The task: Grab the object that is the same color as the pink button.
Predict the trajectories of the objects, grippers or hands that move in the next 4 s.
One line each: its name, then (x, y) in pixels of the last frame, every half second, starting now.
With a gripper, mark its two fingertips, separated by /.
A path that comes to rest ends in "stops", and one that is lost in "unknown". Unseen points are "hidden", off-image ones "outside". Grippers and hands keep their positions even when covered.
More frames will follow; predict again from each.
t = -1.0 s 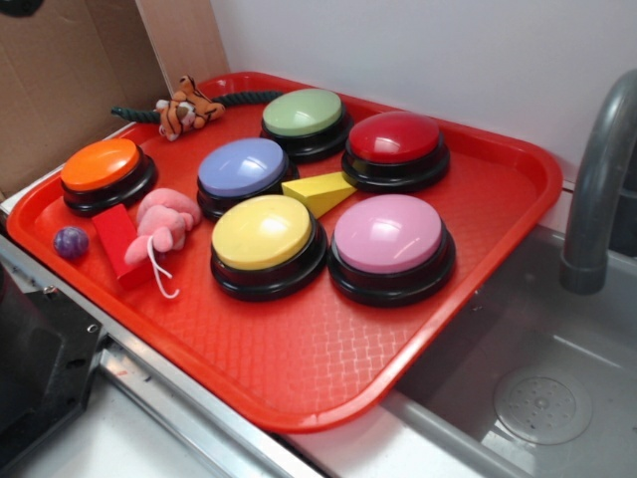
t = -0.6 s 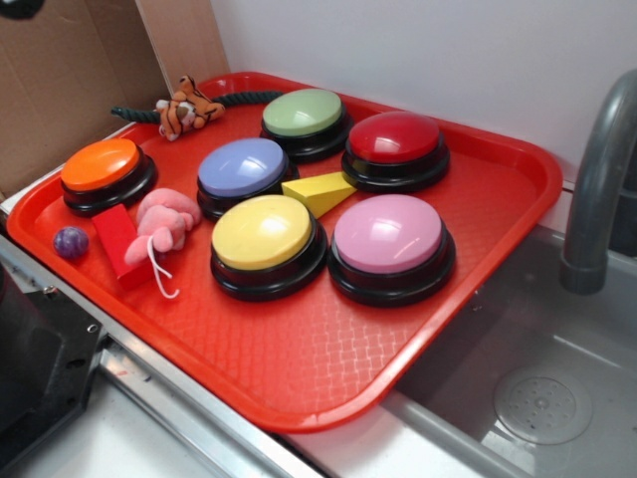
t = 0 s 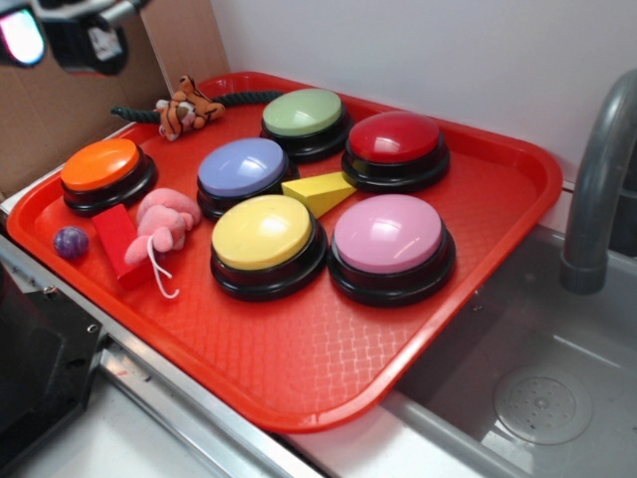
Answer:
pink plush toy: (162, 225) (162, 225) (162, 225) (162, 225) (159, 226) (155, 227) (144, 223) (130, 201) (135, 167)
robot's right gripper: (37, 62)/(103, 65) (85, 133)/(165, 127) (99, 174)/(180, 163) (101, 211)/(179, 197) (107, 228)/(183, 211) (130, 236)/(203, 220) (144, 239)/(193, 228) (127, 201)/(175, 197) (169, 157)/(210, 170)

